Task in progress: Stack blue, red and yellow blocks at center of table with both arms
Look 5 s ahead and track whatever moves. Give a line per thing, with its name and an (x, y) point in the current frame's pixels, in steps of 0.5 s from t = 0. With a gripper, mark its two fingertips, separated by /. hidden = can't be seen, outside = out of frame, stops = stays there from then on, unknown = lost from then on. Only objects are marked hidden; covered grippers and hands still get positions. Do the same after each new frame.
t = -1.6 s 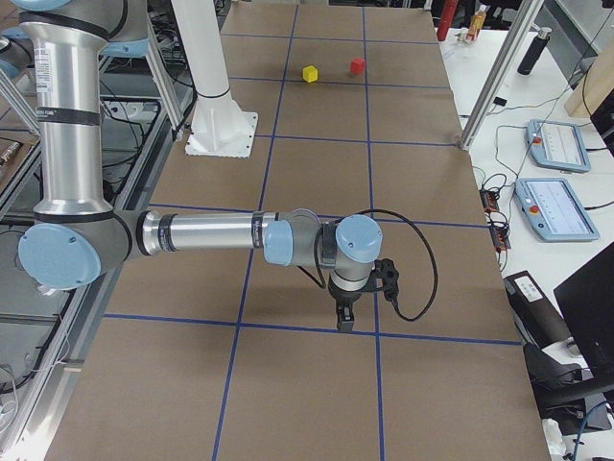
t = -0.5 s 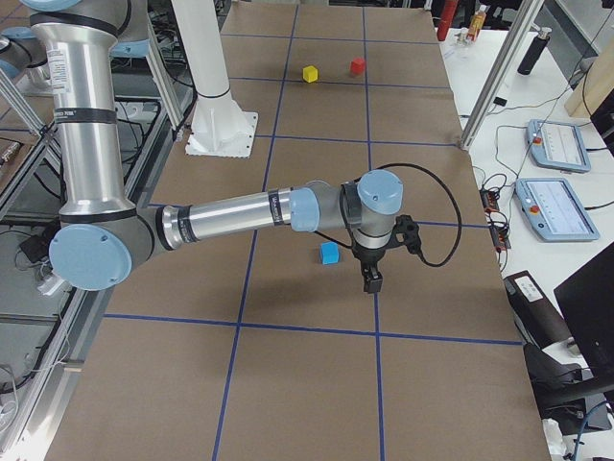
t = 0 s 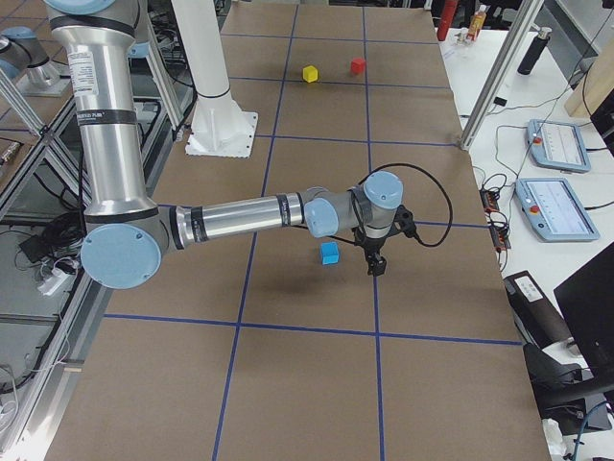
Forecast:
blue block: (329, 254) (329, 254) (329, 254) (329, 254) (329, 254) (338, 236) (347, 217) (350, 189) (350, 159) (351, 133) (349, 135)
robot's right gripper: (356, 244)/(368, 269) (347, 235)/(353, 261) (341, 235)/(346, 260) (334, 238)/(340, 262) (326, 244)/(331, 267) (325, 249)/(328, 264) (338, 225)/(341, 238) (354, 155)/(356, 166) (350, 128)/(350, 136) (347, 129)/(347, 138) (345, 129)/(345, 137)

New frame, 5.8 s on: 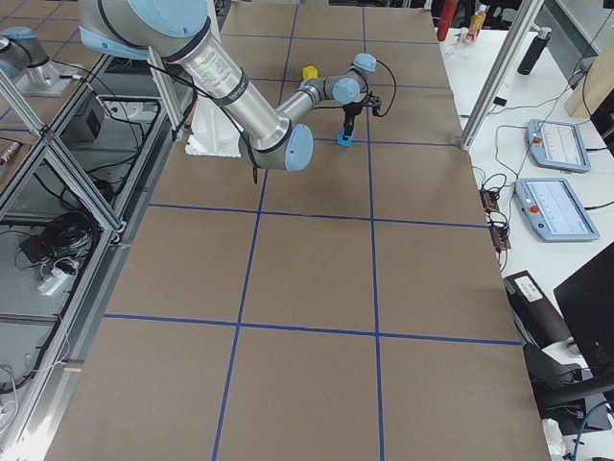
robot's left gripper: outside outside (354, 5)/(352, 14) (350, 36)/(342, 44) (351, 45)/(340, 53) (355, 50)/(346, 59) (360, 54)/(350, 62) (362, 56)/(353, 64) stops
robot's right gripper: (345, 128)/(345, 140) (352, 119)/(351, 134) (374, 125)/(374, 141) (385, 142)/(388, 160) (387, 163)/(392, 183) (387, 183)/(395, 204) (386, 195)/(395, 218) (386, 202)/(395, 226) (387, 207)/(396, 231) (384, 213)/(394, 238) (380, 217)/(389, 243)

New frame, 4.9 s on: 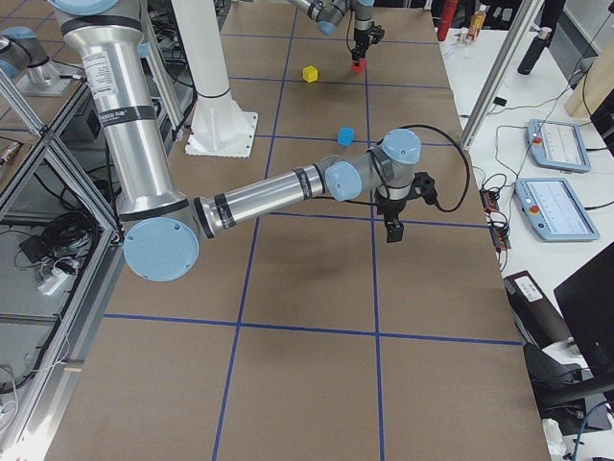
red block: (358, 65) (359, 58) (364, 57) (372, 61) (367, 80) (361, 99) (355, 114) (347, 122) stops
robot's left gripper: (362, 61)/(356, 67) (362, 54)/(358, 60) (367, 53)/(362, 59) (375, 56)/(373, 63) (371, 79)/(371, 87) (364, 101)/(363, 108) (356, 111)/(352, 117) (350, 118)/(346, 125) (351, 121)/(347, 128) stops
robot's right gripper: (381, 215)/(390, 240) (375, 227)/(383, 256) (371, 236)/(379, 265) (363, 255)/(370, 285) (350, 275)/(358, 307) (346, 279)/(354, 311) stops

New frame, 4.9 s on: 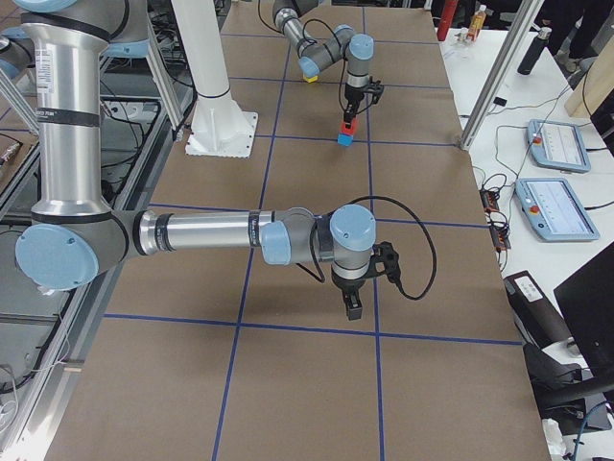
robot's left gripper: (351, 122)/(347, 129) (351, 120)/(343, 132) (356, 107)/(348, 119) (341, 73)/(332, 84) (327, 59)/(317, 68) (325, 62)/(315, 70) (324, 64)/(314, 72) (320, 68)/(310, 76) (317, 71)/(307, 79) stops

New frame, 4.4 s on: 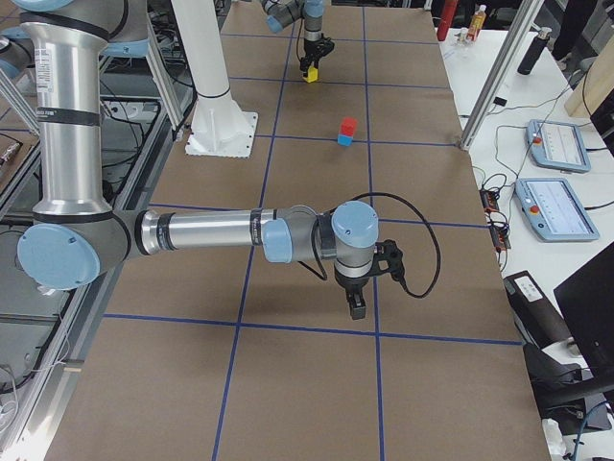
yellow block: (310, 74) (310, 71) (309, 68) (309, 66) (316, 74) (325, 85) (336, 98) (346, 110) (347, 112) stops
robot's left gripper: (316, 70)/(306, 78) (314, 71)/(307, 77) (310, 67)/(304, 72) (310, 63)/(305, 69) (318, 72)/(313, 79) (330, 92)/(325, 99) (340, 101)/(336, 109) (347, 107)/(343, 115) (351, 111)/(347, 119) stops

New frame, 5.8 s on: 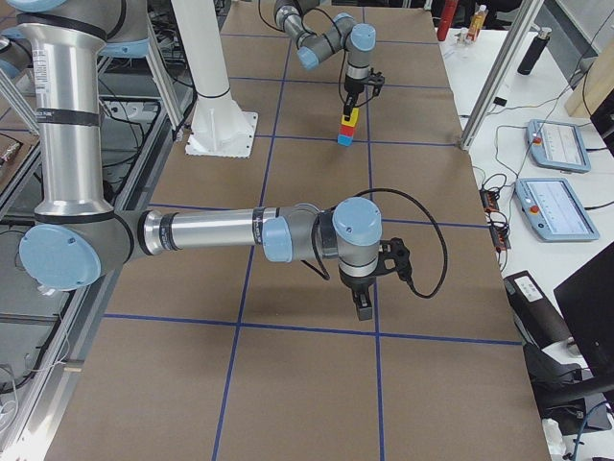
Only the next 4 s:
robot's left gripper: (350, 114)/(346, 121) (350, 114)/(346, 122) (351, 110)/(345, 123) (355, 95)/(349, 108) (358, 50)/(351, 61) (362, 4)/(356, 15) outside/(348, 7) outside/(343, 3) outside
robot's right gripper: (355, 279)/(363, 313) (354, 279)/(363, 313) (355, 279)/(363, 313) (354, 277)/(363, 311) (346, 283)/(353, 318) (343, 290)/(349, 325) (342, 291)/(346, 326) (345, 282)/(349, 315) (347, 279)/(350, 312)

